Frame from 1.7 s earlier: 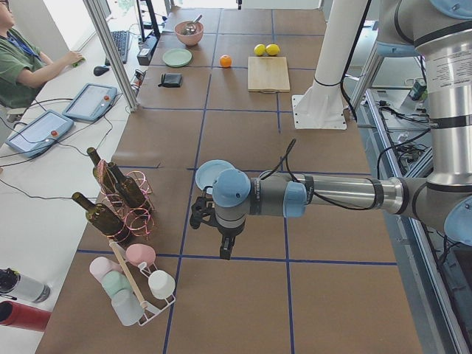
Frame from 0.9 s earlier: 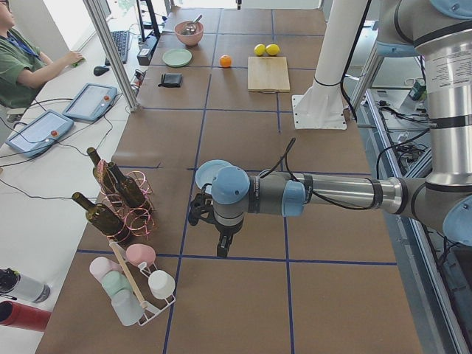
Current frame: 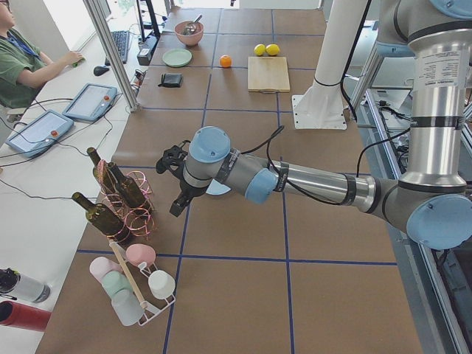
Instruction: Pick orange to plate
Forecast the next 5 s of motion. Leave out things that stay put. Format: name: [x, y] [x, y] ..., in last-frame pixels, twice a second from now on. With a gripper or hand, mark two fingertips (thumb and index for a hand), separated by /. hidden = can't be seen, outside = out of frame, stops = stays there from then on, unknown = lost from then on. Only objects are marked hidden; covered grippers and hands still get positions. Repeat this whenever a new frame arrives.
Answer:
light blue plate: [215, 177] [215, 177] [215, 177] [215, 177] [215, 177] [215, 174] [214, 170] [215, 159] [218, 138] [221, 116] [222, 107]
robot's left gripper: [179, 213]/[196, 192] [180, 197]/[196, 178] [192, 198]/[201, 179] [205, 196]/[207, 178] [212, 198]/[213, 181] [215, 198]/[215, 187] [215, 189]/[215, 189] [208, 163]/[208, 163] [212, 130]/[212, 130] [223, 117]/[222, 117] [224, 122]/[223, 114]

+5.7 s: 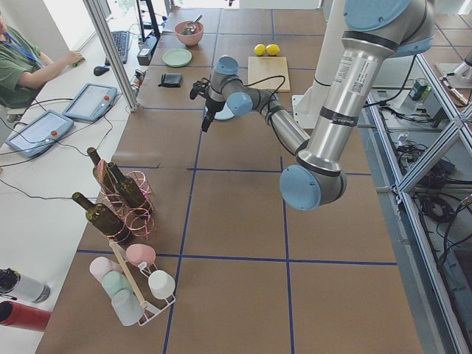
orange: [226, 61] [226, 61] [226, 61] [226, 61] [226, 61] [226, 61] [226, 61] [225, 62] [224, 64] [223, 66] [220, 76]
hand on the left: outside [17, 40]/[16, 35] [17, 40]/[17, 35] [18, 40]/[19, 35] [22, 39]/[24, 34] [28, 38]/[30, 31] [34, 36]/[33, 29] stops
robot's left gripper: [205, 131]/[213, 118] [187, 167]/[200, 152] [200, 220]/[208, 197] [215, 246]/[223, 221] [222, 259]/[228, 233] [222, 260]/[229, 233] [221, 258]/[228, 232] stops
robot's right gripper: [229, 8]/[225, 2] [229, 8]/[225, 2] [229, 8]/[225, 2] [229, 8]/[225, 2] [227, 10]/[223, 4] [223, 29]/[218, 25] [222, 54]/[217, 47] [223, 62]/[219, 55] [226, 66]/[221, 58] [225, 68]/[221, 62] [219, 84]/[216, 78]

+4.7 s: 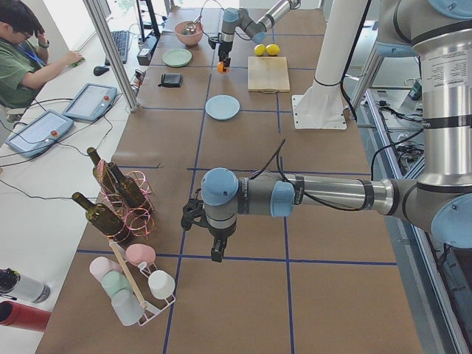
orange: [223, 67] [218, 83] [216, 95] [219, 99] [222, 103] stops
robot's right gripper: [223, 73]/[219, 67] [215, 94]/[213, 86] [219, 109]/[217, 101] [220, 110]/[219, 100] [210, 90]/[208, 80] [205, 44]/[200, 35] [212, 13]/[205, 5] [230, 5]/outside [239, 7]/[237, 1] stops

